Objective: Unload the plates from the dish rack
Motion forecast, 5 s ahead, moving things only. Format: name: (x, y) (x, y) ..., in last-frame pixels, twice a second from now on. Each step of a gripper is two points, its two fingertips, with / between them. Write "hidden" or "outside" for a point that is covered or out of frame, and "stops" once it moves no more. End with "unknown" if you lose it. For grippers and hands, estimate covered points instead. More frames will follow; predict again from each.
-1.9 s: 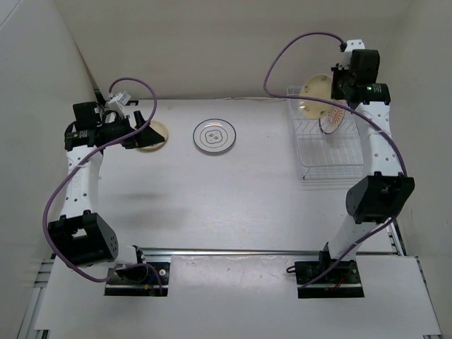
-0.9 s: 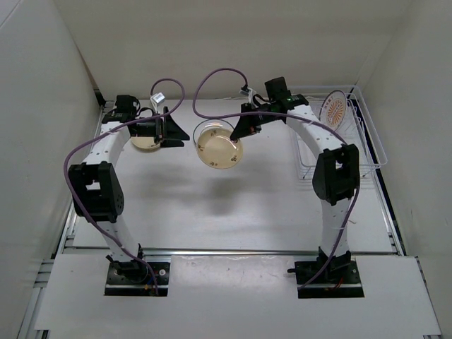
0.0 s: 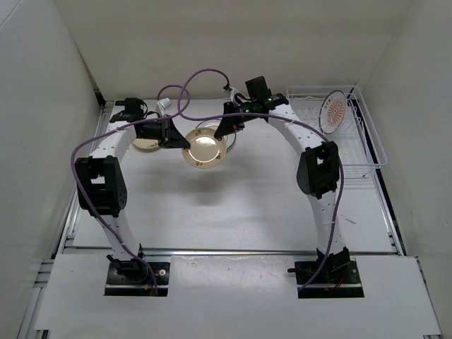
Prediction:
beige floral plate: (204, 148) (200, 146) (164, 129) (153, 131) (147, 134) stops
robot's left gripper: (190, 145)/(191, 145) (186, 145)/(187, 145) (154, 130)/(154, 129) (137, 137)/(137, 136) (133, 139)/(134, 139) (131, 144)/(137, 135) (127, 141)/(137, 132) (119, 115)/(134, 108) (138, 136)/(153, 134) (141, 143)/(156, 141) (141, 144)/(156, 142)
robot's right gripper: (215, 136)/(215, 136) (244, 113)/(260, 109) (280, 117)/(301, 110) (288, 134)/(310, 127) (286, 139)/(307, 132) (285, 139)/(306, 132) (285, 140)/(306, 133) (322, 124)/(348, 124) (338, 99)/(356, 101) (334, 106)/(351, 107) (346, 109)/(346, 109)

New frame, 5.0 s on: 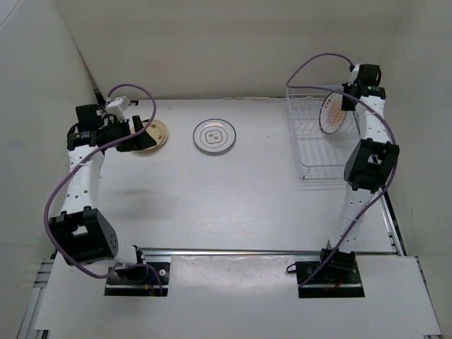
white plate with orange sunburst: (333, 112) (335, 109) (361, 92) (263, 137) (228, 155) (219, 149) (218, 144) (217, 138) (214, 128) stops
robot's left gripper: (141, 144)/(156, 142) (141, 144)/(156, 142) (141, 144)/(157, 143) (165, 140)/(174, 138) (182, 146)/(189, 144) (194, 153)/(201, 151) (199, 151)/(199, 151) (201, 140)/(201, 140) (197, 133)/(198, 133) stops
robot's right gripper: (346, 108)/(346, 108) (349, 106)/(349, 106) (376, 90)/(376, 90) (274, 133)/(274, 133) (241, 147)/(241, 147) (232, 139)/(232, 139) (230, 139)/(231, 139) (265, 113)/(283, 109) (287, 136)/(309, 129) (293, 149)/(313, 143) (290, 151)/(309, 145)

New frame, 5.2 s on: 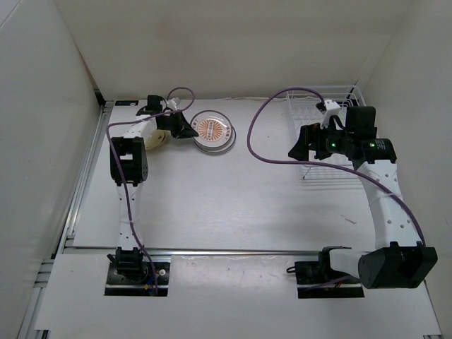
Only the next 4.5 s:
white plate with orange sunburst: (210, 129) (212, 134) (211, 137) (209, 137) stops
robot's left gripper: (198, 136)/(198, 135) (199, 141)/(205, 134) (196, 138)/(207, 131) (193, 136)/(209, 131) (186, 133)/(203, 131) (186, 133)/(205, 135) (176, 122)/(196, 125) (115, 107)/(142, 105) (79, 170)/(106, 159) (87, 180)/(114, 171)
robot's right gripper: (289, 153)/(308, 147) (289, 154)/(308, 149) (290, 158)/(308, 153) (291, 160)/(309, 154) (290, 160)/(308, 155) (290, 160)/(308, 155) (293, 160)/(312, 156) (320, 142)/(347, 140) (332, 167)/(363, 167) (336, 186)/(367, 187)

